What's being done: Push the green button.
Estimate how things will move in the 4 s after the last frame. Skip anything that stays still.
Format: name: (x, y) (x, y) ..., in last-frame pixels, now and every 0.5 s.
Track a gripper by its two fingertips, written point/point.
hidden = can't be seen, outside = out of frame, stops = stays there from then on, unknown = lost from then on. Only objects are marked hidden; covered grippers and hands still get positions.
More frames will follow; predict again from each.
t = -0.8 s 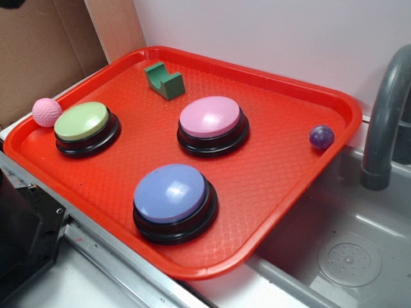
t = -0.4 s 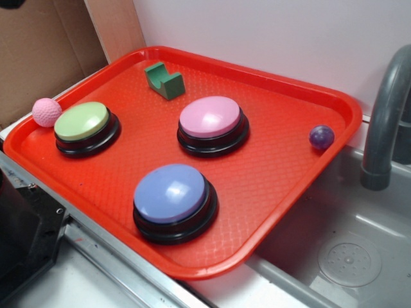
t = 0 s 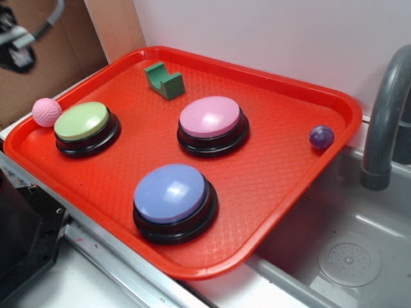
green button: (87, 129) (87, 129) (87, 129) (80, 133) (74, 136) (67, 140) stops
robot's right gripper: (6, 60)/(34, 72) (52, 86)/(73, 108) (53, 85)/(73, 108) (73, 104)/(96, 124) (82, 111)/(104, 129) (51, 102)/(74, 118) (34, 92)/(59, 108) (26, 86)/(52, 103) (22, 82)/(49, 99)

